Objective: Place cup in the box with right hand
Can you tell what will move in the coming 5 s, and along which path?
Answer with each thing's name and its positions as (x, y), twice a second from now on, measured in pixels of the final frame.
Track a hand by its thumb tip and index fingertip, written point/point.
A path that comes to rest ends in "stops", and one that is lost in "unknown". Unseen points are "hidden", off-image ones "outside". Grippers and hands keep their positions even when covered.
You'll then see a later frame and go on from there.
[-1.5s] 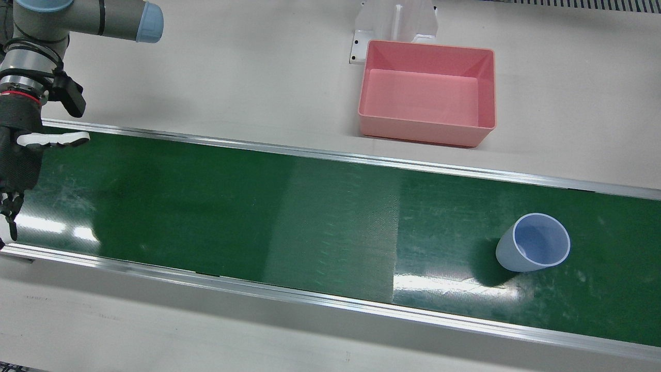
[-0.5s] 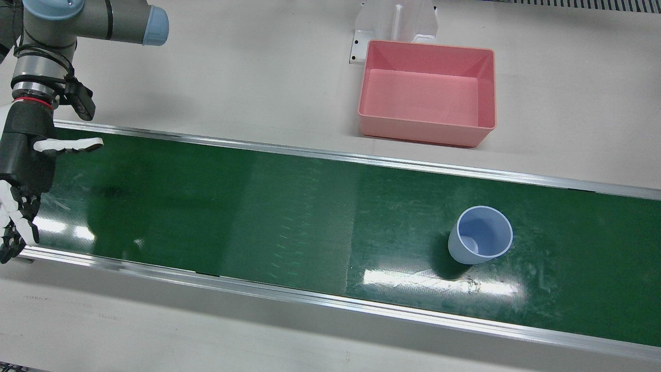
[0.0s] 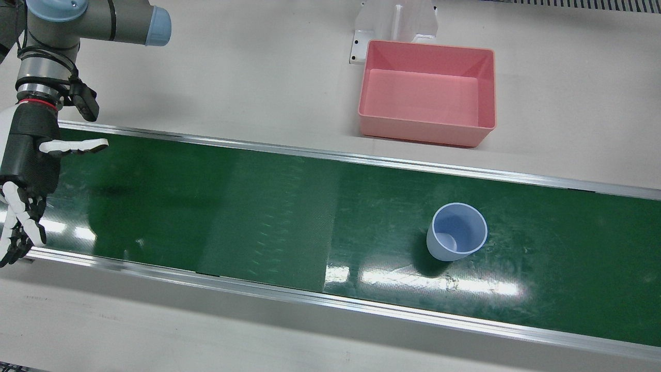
light blue plastic cup: (456, 233) (430, 229) (403, 225) (376, 221) (351, 218) (325, 214) (301, 211) (278, 208) (255, 205) (233, 202) (211, 199)
five-fingered robot hand: (107, 144)/(42, 244) (110, 146)/(46, 244) (112, 149)/(50, 245) (114, 148)/(53, 244) (116, 146)/(55, 243) (119, 143)/(57, 242) (128, 142)/(69, 242) (141, 143)/(86, 241) (152, 143)/(98, 240) (164, 143)/(111, 238) (172, 144)/(120, 239)

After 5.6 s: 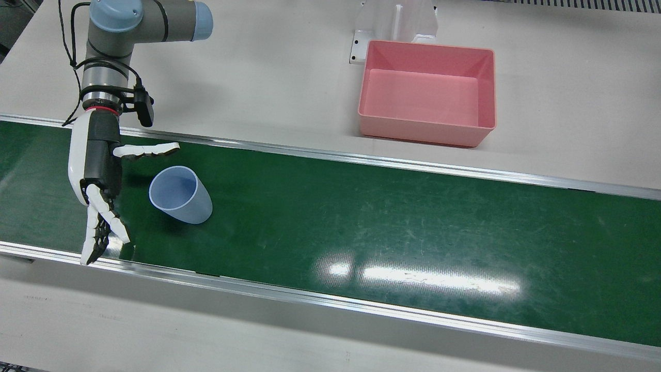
light blue plastic cup: (182, 195) (164, 192) (146, 189) (144, 175) (154, 152) (165, 129) (280, 62) (361, 23) (385, 19) (392, 20) (393, 22)
five-fingered robot hand: (179, 146)/(128, 242) (176, 157)/(135, 236) (174, 168)/(142, 230) (178, 160)/(155, 214) (188, 136)/(172, 189) (199, 112)/(188, 164) (308, 43)/(316, 86) (383, 8)/(402, 42) (404, 4)/(427, 40) (409, 3)/(434, 46) (409, 4)/(433, 47)

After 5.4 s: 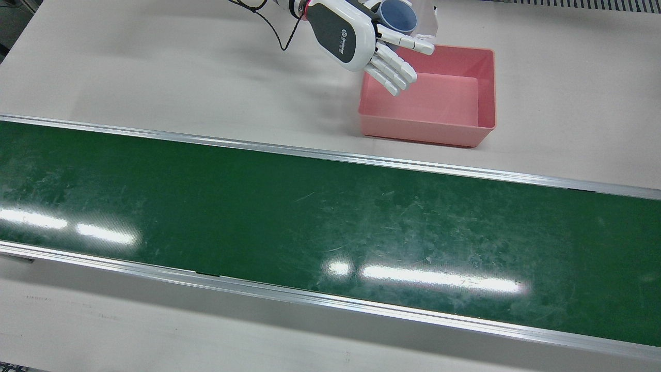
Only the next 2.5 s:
light blue plastic cup: (393, 23) (387, 50) (382, 77) (407, 96) (423, 110) (423, 110)
five-fingered robot hand: (409, 4)/(433, 49) (393, 2)/(428, 53) (377, 0)/(421, 59) (337, 9)/(356, 100) (242, 51)/(232, 155) (46, 156)/(0, 233)

